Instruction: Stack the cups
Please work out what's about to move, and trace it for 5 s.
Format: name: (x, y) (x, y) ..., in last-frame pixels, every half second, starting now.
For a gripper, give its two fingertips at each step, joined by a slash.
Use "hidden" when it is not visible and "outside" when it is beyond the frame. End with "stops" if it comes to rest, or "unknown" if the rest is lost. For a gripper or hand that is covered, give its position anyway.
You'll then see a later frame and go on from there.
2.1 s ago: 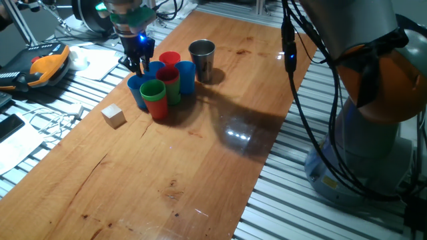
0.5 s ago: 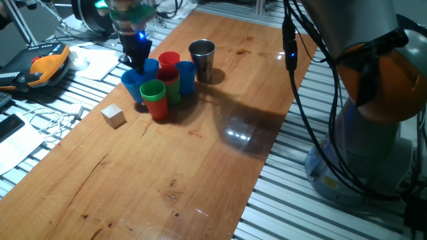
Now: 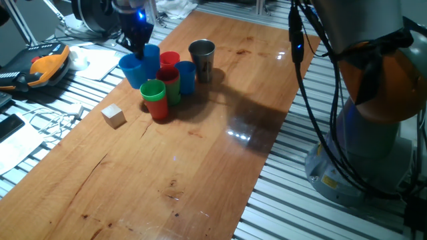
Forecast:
blue plastic cup: (133, 71) (134, 62) (136, 61) (141, 67) (145, 72) (149, 74) (148, 77) (148, 81) (153, 96) stops
blue plastic cup: (150, 62) (151, 53) (154, 52) (158, 57) (162, 60) (164, 62) (164, 65) (164, 67) (168, 81) stops
gripper: (139, 59)/(140, 58) (140, 47)/(141, 46) (143, 45)/(144, 45) (146, 52)/(146, 52) (150, 55)/(151, 55) (153, 58)/(154, 57) (153, 61)/(154, 60) (152, 65)/(153, 64) (150, 69)/(155, 64) (149, 54)/(154, 49) (152, 45)/(152, 45)

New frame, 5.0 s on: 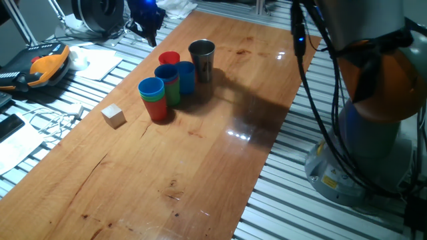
red plastic cup: (171, 67) (171, 67) (171, 67) (171, 67) (171, 67) (171, 67) (171, 67) (171, 67) (170, 67) (167, 63) (162, 55)
gripper: (152, 45)/(152, 45) (153, 45)/(153, 45) (152, 45)/(153, 45) (151, 50)/(158, 47) (151, 54)/(159, 51) (153, 58)/(160, 54) (156, 61)/(164, 58) (156, 64)/(164, 61) (158, 65)/(162, 64) (155, 60)/(155, 59) (150, 51)/(150, 50)

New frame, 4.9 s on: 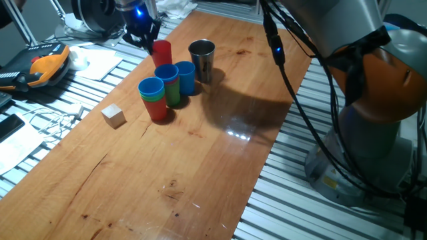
red plastic cup: (162, 56) (162, 49) (169, 45) (176, 49) (180, 55) (182, 62) (184, 69) (185, 74) stops
gripper: (150, 52)/(151, 52) (151, 42)/(151, 41) (158, 41)/(158, 40) (165, 45)/(166, 44) (169, 51)/(170, 51) (170, 55)/(170, 55) (168, 57)/(171, 56) (161, 55)/(168, 51) (152, 43)/(153, 43) stops

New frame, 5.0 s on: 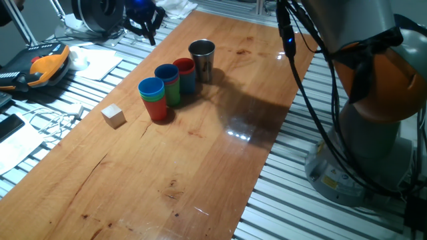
red plastic cup: (185, 74) (185, 74) (185, 74) (185, 74) (185, 74) (185, 74) (185, 74) (185, 74) (186, 73) (184, 69) (175, 60)
blue plastic cup: (185, 77) (185, 77) (185, 77) (185, 77) (185, 77) (185, 77) (185, 77) (186, 77) (186, 77) (184, 74) (176, 65)
gripper: (152, 43)/(152, 43) (152, 43)/(152, 43) (152, 44)/(155, 43) (159, 47)/(168, 45) (166, 53)/(175, 51) (165, 58)/(179, 56) (165, 63)/(179, 61) (166, 68)/(180, 66) (171, 69)/(179, 67) (171, 66)/(172, 66) (160, 57)/(161, 57)

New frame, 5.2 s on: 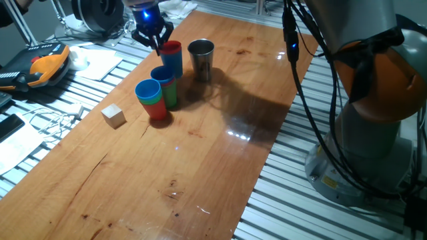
red plastic cup: (171, 57) (170, 50) (168, 43) (166, 40) (164, 43) (161, 48) (160, 56) (160, 64) (164, 75) stops
blue plastic cup: (172, 62) (171, 55) (170, 48) (168, 45) (165, 49) (163, 53) (161, 61) (161, 69) (165, 79) stops
gripper: (159, 53)/(160, 53) (155, 44)/(156, 43) (154, 36)/(155, 36) (154, 36)/(156, 36) (149, 41)/(150, 41) (148, 43)/(149, 43) (148, 51)/(149, 50) (147, 59)/(148, 59) (144, 62)/(149, 62) (137, 70)/(154, 68) (137, 70)/(158, 68)

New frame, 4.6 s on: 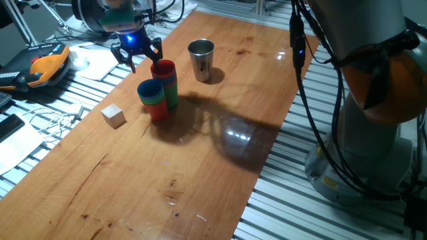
blue plastic cup: (166, 83) (166, 83) (166, 83) (166, 83) (166, 83) (166, 83) (165, 79) (167, 65) (171, 48) (177, 34) (184, 27)
red plastic cup: (165, 77) (165, 77) (165, 77) (165, 77) (165, 77) (165, 77) (163, 73) (165, 59) (169, 42) (175, 27) (182, 20)
blue plastic cup: (165, 81) (165, 81) (165, 81) (165, 81) (165, 81) (165, 80) (164, 77) (166, 62) (171, 45) (177, 31) (183, 24)
green plastic cup: (167, 91) (167, 91) (167, 91) (167, 91) (167, 91) (167, 90) (168, 87) (169, 73) (173, 57) (179, 43) (186, 36)
red plastic cup: (167, 87) (167, 87) (167, 87) (167, 87) (167, 87) (167, 86) (166, 83) (168, 69) (173, 52) (178, 38) (185, 31)
gripper: (136, 70)/(154, 68) (138, 71)/(159, 69) (144, 77)/(158, 76) (145, 79)/(160, 77) (149, 80)/(159, 79) (150, 82)/(158, 81) (153, 81)/(156, 80) (155, 66)/(157, 66) (161, 48)/(163, 47) (166, 36)/(168, 35) (172, 29)/(174, 28)

